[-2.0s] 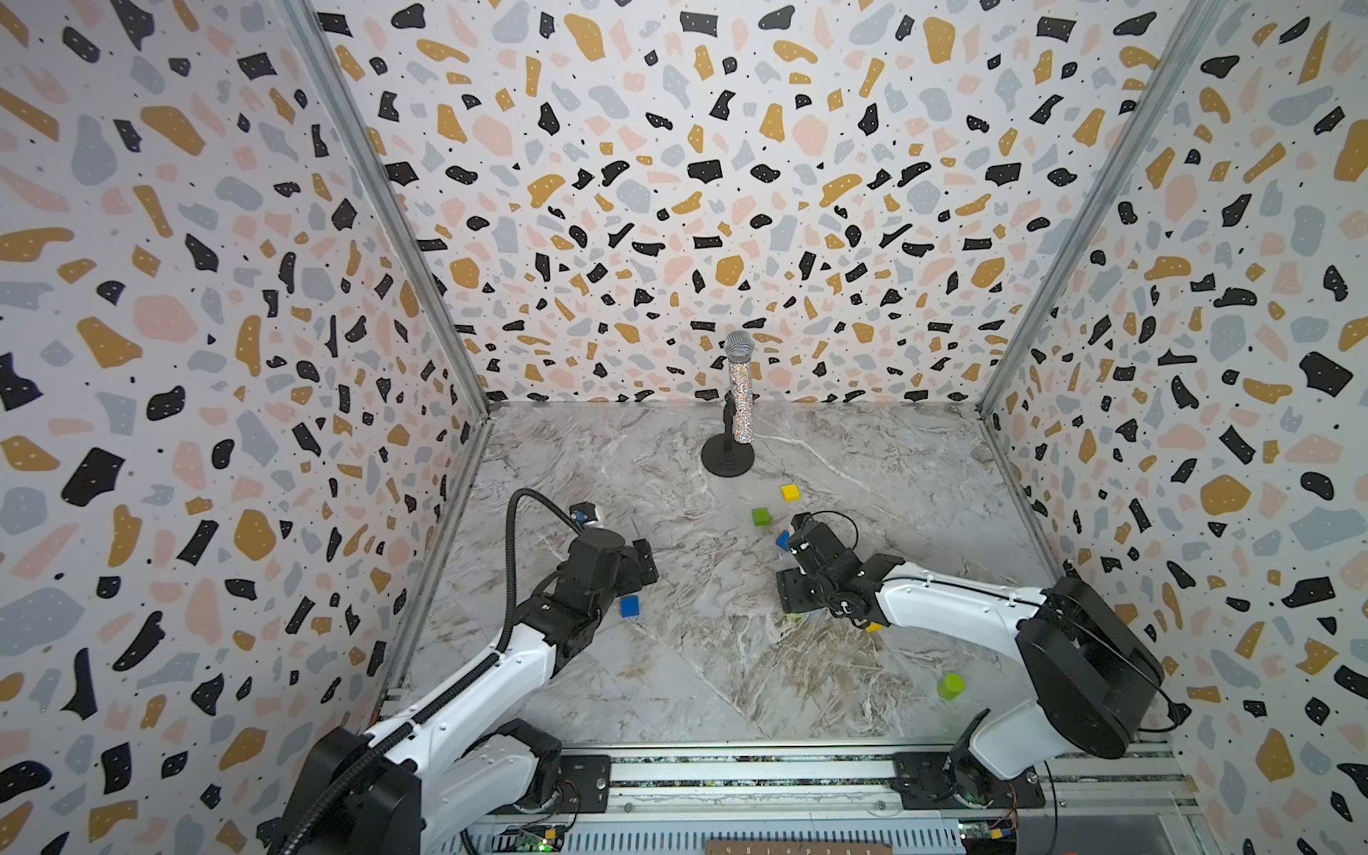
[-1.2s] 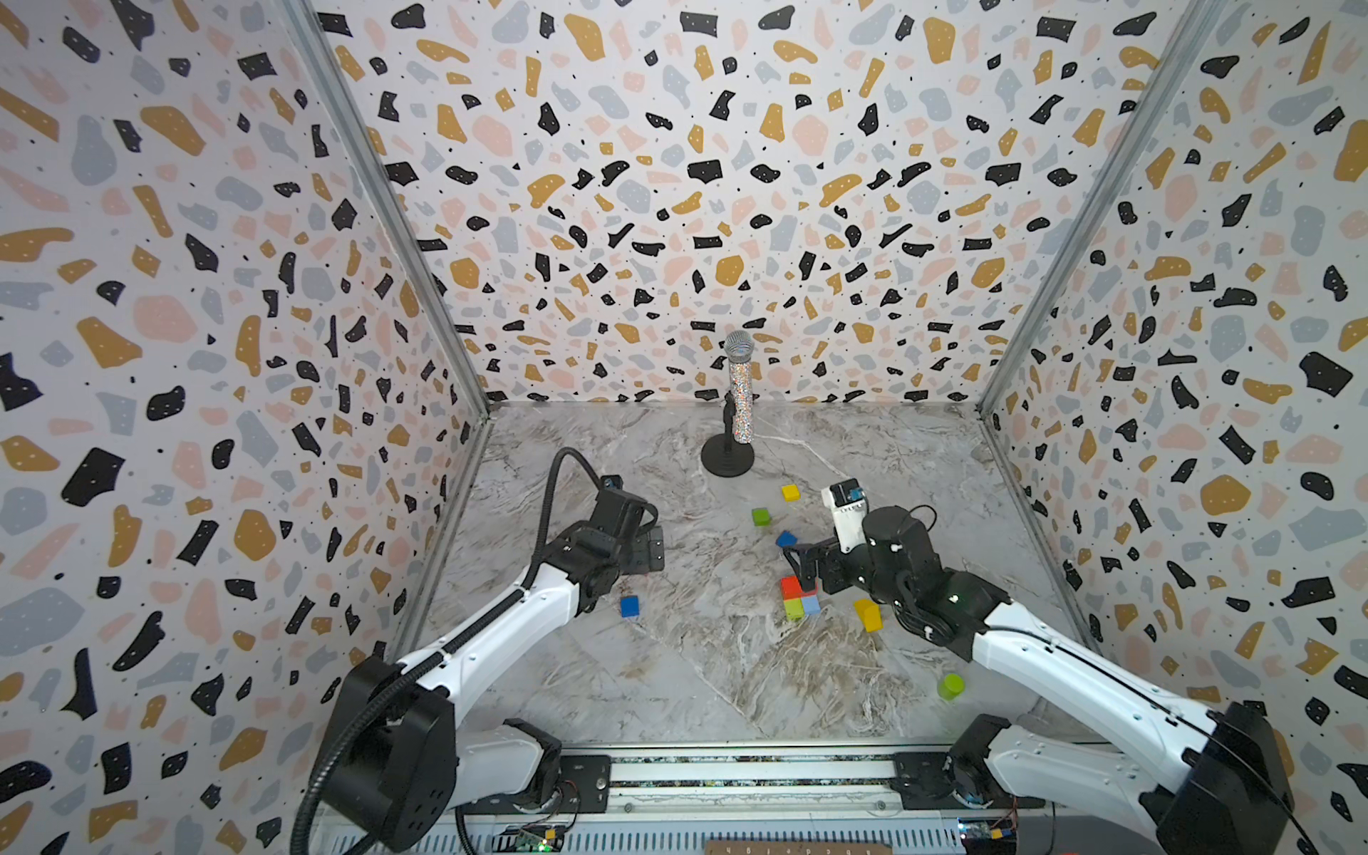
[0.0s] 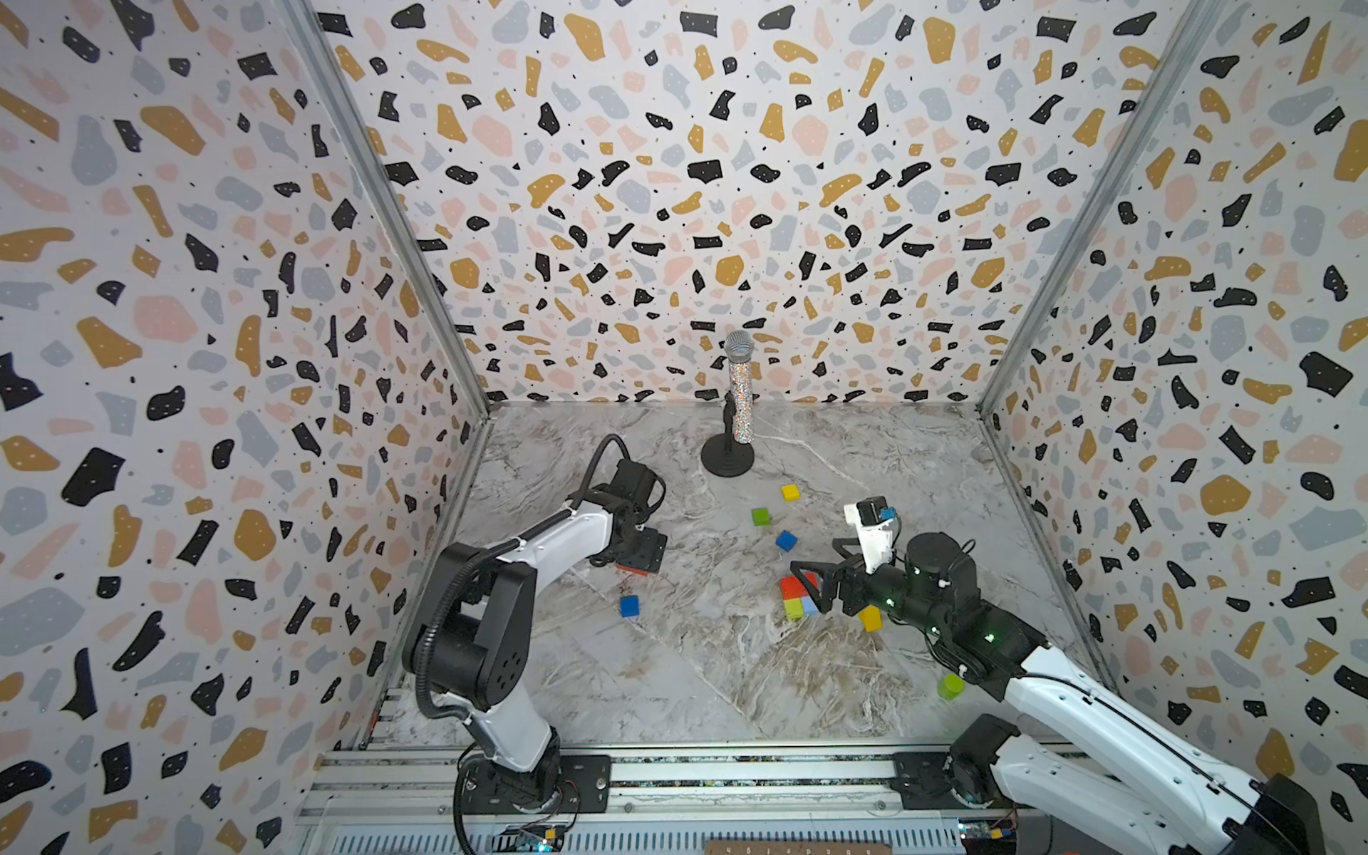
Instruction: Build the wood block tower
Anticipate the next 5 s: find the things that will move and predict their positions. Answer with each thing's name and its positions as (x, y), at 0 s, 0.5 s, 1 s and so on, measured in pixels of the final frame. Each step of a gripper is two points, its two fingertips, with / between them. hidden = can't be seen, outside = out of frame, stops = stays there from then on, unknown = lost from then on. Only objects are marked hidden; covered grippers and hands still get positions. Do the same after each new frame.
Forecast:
red rectangular block: (633, 564) (633, 564) hidden hidden hidden (718, 569) stops
robot's left gripper: (609, 547)/(652, 557) (616, 551)/(653, 559) (625, 554)/(653, 558) (663, 574)/(692, 572) (700, 566)/(728, 563) (696, 561)/(745, 555) (652, 519)/(704, 508) (596, 538)/(650, 524) (572, 528)/(629, 517) stops
robot's right gripper: (793, 565)/(832, 545) (792, 566)/(830, 545) (792, 566)/(830, 546) (793, 564)/(832, 545) (794, 563)/(834, 545) (796, 561)/(836, 544) (793, 560)/(824, 549) (754, 581)/(761, 578) (721, 594)/(721, 594) (717, 584)/(718, 584) (728, 568)/(729, 568)

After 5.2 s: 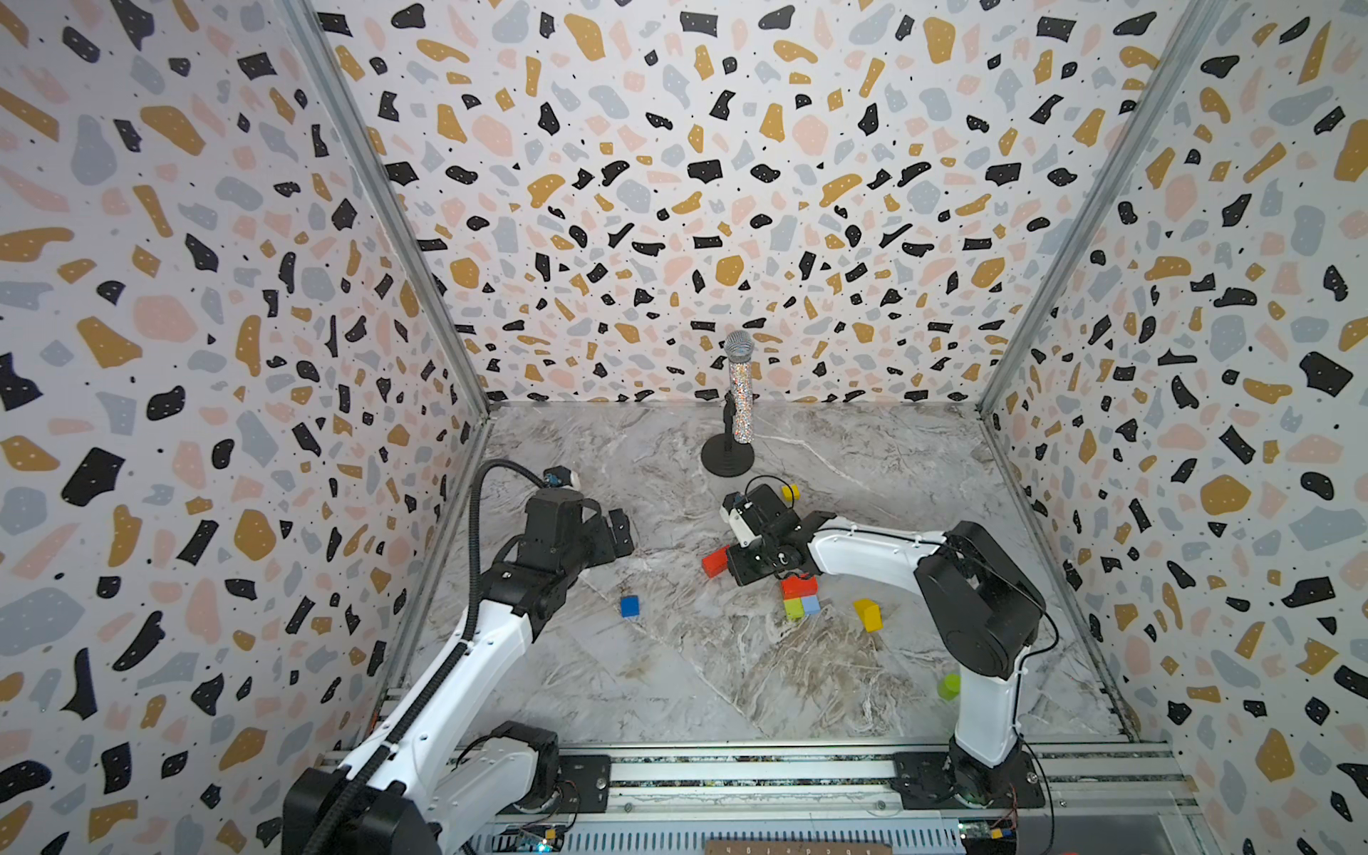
robot's left gripper: (572, 531)/(625, 518) (571, 529)/(625, 518) (571, 529)/(625, 517) (571, 529)/(625, 517) (572, 529)/(626, 518) (575, 529)/(628, 518) (586, 538)/(638, 528) stops
robot's right gripper: (728, 570)/(735, 568) (714, 565)/(746, 546) (699, 573)/(733, 550) (701, 573)/(735, 551) (706, 569)/(731, 554) (719, 562)/(746, 548) (760, 566)/(790, 554) (797, 587)/(830, 579) (800, 597)/(831, 590) stops

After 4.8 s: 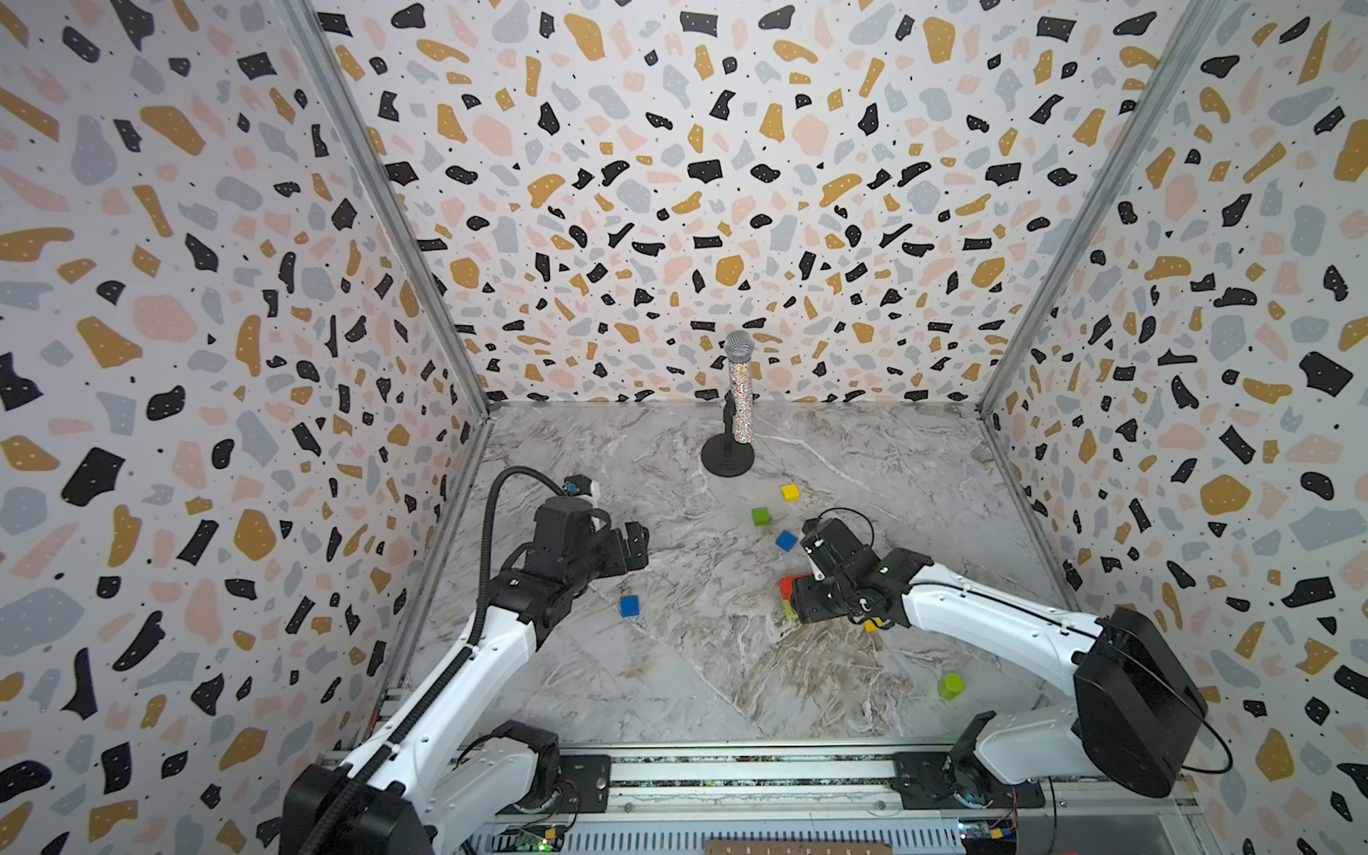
robot's left gripper: (595, 539)/(646, 531) (595, 539)/(646, 532) (595, 539)/(646, 532) (595, 539)/(646, 531) (595, 539)/(646, 532) (595, 539)/(646, 532) (594, 539)/(646, 531) (593, 538)/(644, 531) (592, 539)/(644, 532) (607, 543)/(656, 537) (617, 516)/(669, 510)
robot's right gripper: (794, 601)/(826, 595) (792, 602)/(824, 596) (791, 603)/(822, 598) (791, 604)/(822, 598) (791, 605)/(822, 599) (790, 603)/(821, 598) (790, 603)/(820, 597) (786, 604)/(824, 597) (789, 589)/(827, 581) (812, 541)/(842, 538) (777, 496)/(804, 493)

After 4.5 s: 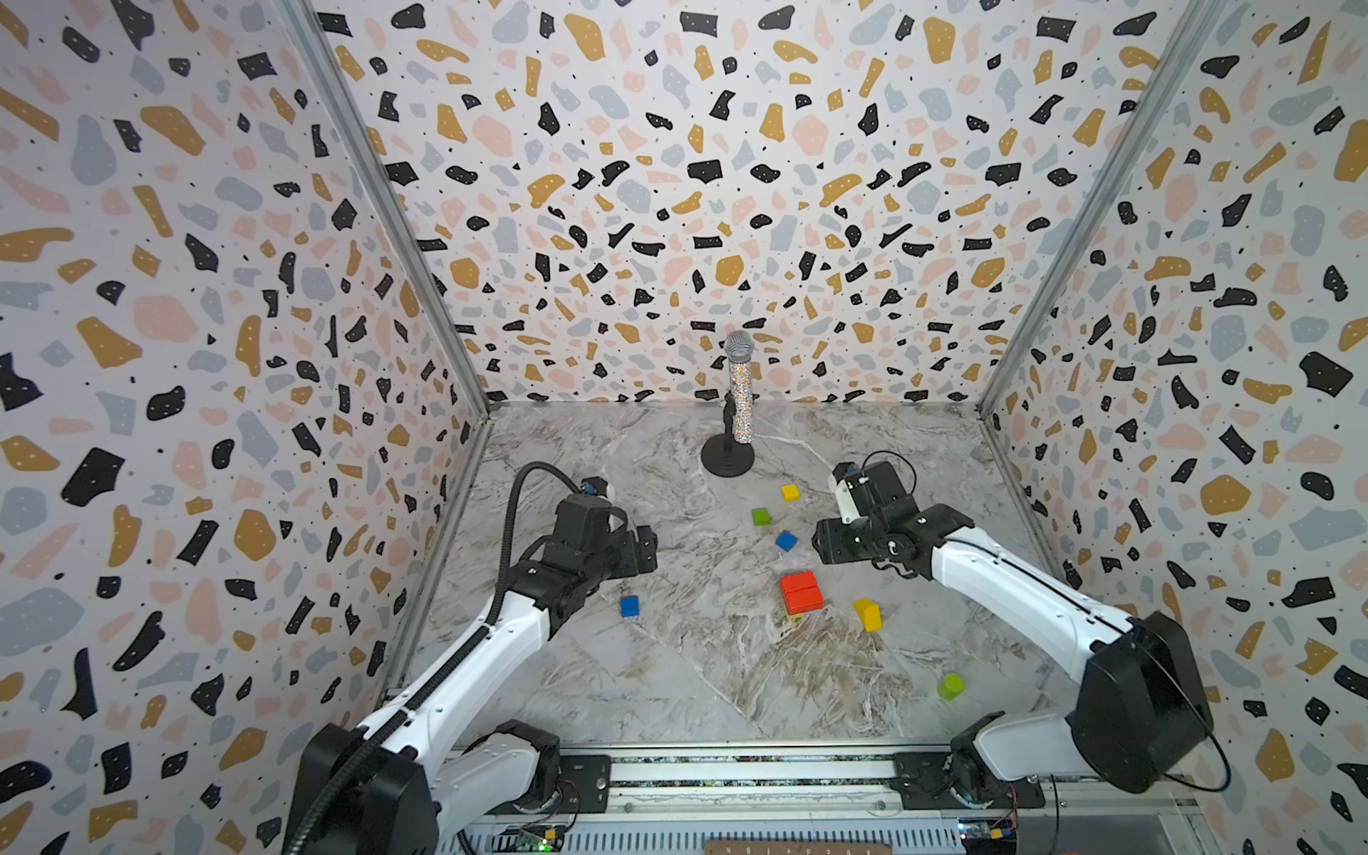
robot's left gripper: (607, 543)/(656, 537) (617, 516)/(669, 510) (619, 518)/(671, 513) (621, 517)/(672, 513) (621, 516)/(672, 512) (622, 517)/(673, 513) (621, 516)/(672, 512) (622, 512)/(673, 508) (617, 513)/(669, 507) (609, 531)/(660, 522) (597, 558)/(648, 547)
robot's right gripper: (812, 541)/(842, 538) (777, 496)/(804, 493) (775, 494)/(798, 491) (781, 480)/(804, 477) (779, 488)/(804, 484) (780, 489)/(799, 486) (782, 491)/(796, 489) (778, 503)/(792, 500) (792, 517)/(807, 514) (797, 543)/(812, 539) (799, 579)/(814, 575)

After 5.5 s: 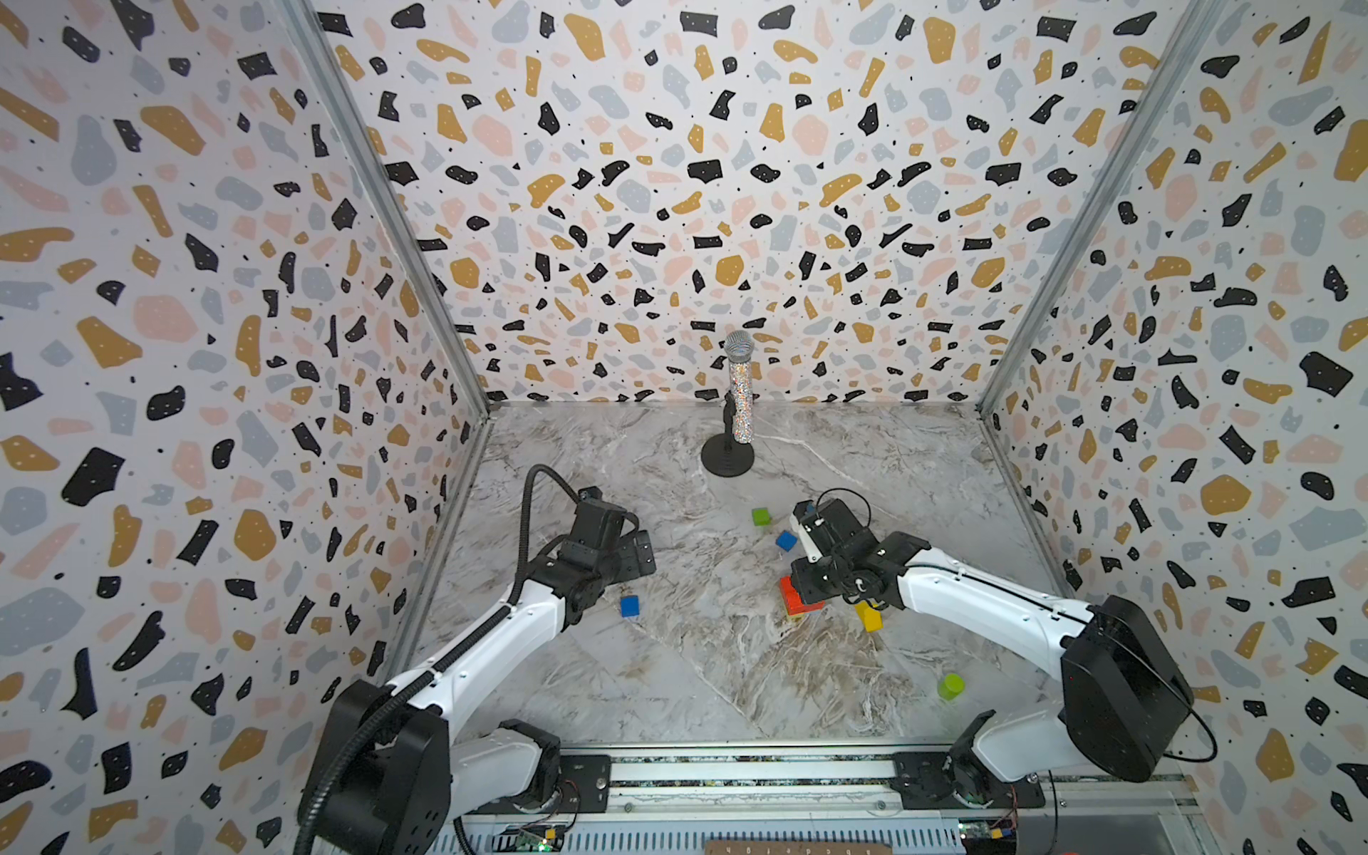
robot's left gripper: (593, 556)/(645, 544) (592, 556)/(644, 544) (591, 556)/(644, 544) (591, 555)/(644, 543) (591, 554)/(643, 542) (591, 554)/(643, 542) (591, 554)/(643, 542) (594, 563)/(644, 553) (602, 580)/(638, 573) (605, 600)/(634, 594) (612, 600)/(638, 595)
robot's right gripper: (792, 582)/(808, 578) (794, 590)/(810, 585) (795, 590)/(811, 585) (795, 590)/(810, 585) (793, 588)/(809, 584) (793, 588)/(809, 583) (789, 588)/(812, 581) (780, 564)/(818, 551) (789, 552)/(834, 535) stops

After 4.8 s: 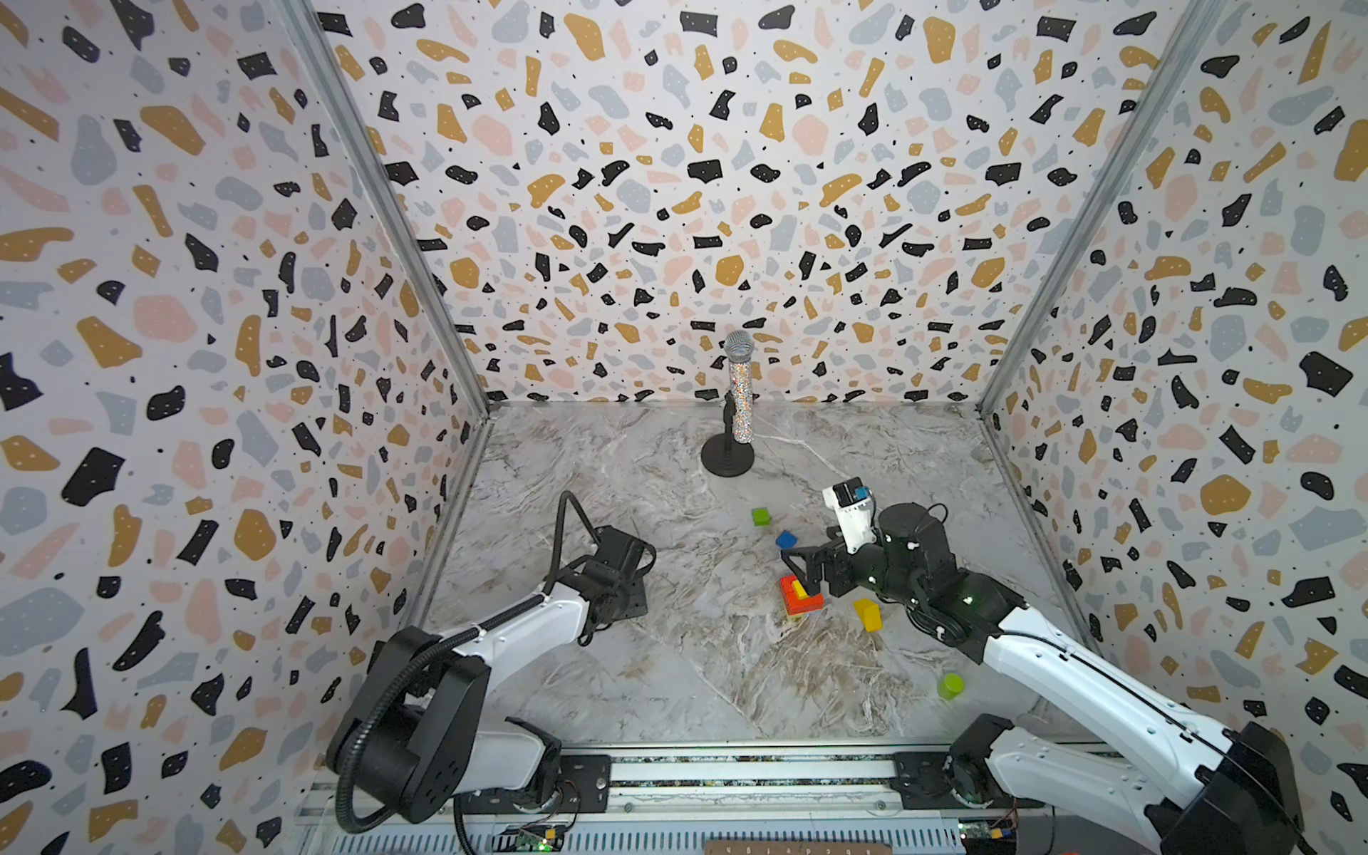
robot's left gripper: (608, 599)/(637, 593) (616, 600)/(637, 596) (622, 600)/(636, 598) (647, 558)/(660, 558) (708, 537)/(720, 543) (768, 545)/(778, 554) (804, 564)/(813, 575) (815, 580)/(823, 592) stops
robot's right gripper: (783, 554)/(825, 534) (782, 555)/(824, 535) (782, 555)/(824, 535) (796, 547)/(839, 538) (842, 544)/(876, 558) (861, 546)/(888, 569) (876, 546)/(899, 572) stops

